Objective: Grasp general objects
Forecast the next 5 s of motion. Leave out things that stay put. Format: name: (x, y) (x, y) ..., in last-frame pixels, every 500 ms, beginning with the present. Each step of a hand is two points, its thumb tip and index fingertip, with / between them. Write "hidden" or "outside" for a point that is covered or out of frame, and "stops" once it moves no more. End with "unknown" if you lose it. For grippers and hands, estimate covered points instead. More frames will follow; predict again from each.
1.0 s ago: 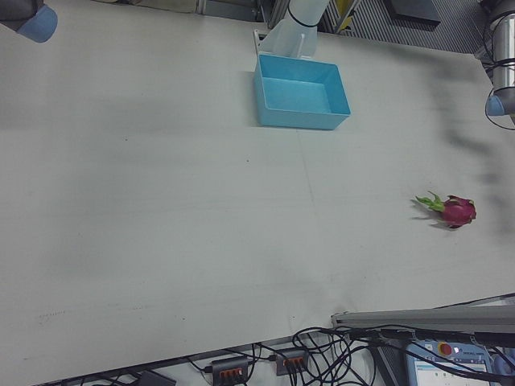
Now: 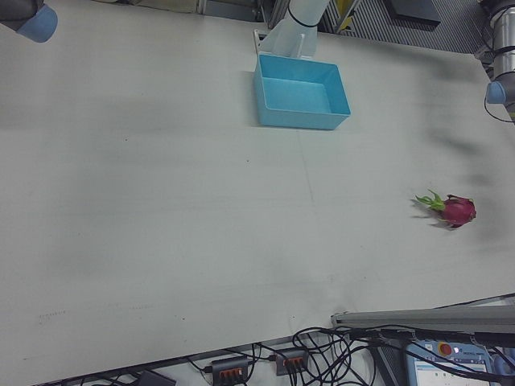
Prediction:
white five-fingered robot hand: outside outside outside (472, 182)/(472, 228) (469, 184)/(465, 229) (467, 186)/(457, 230) (462, 189)/(451, 227) (456, 192)/(446, 224) (450, 194)/(440, 220) (449, 195)/(441, 216) (451, 194)/(445, 211)

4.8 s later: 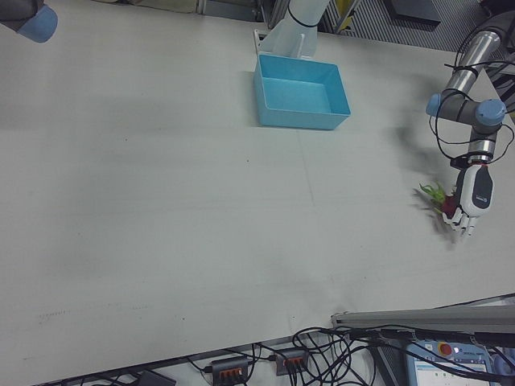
pink dragon fruit: (451, 205) (455, 203) (450, 197) (433, 178) (411, 152) (396, 120) (380, 89) (349, 69) (320, 78) (299, 90) (284, 91)
white five-fingered robot hand: (450, 195)/(443, 214) (453, 193)/(448, 208) (449, 187)/(446, 197) (434, 168)/(430, 177) (413, 142)/(407, 149) (398, 109)/(391, 117) (383, 77)/(373, 85) (351, 55)/(341, 63) (336, 44)/(321, 52) (355, 67)/(339, 78) (381, 100)/(367, 113)

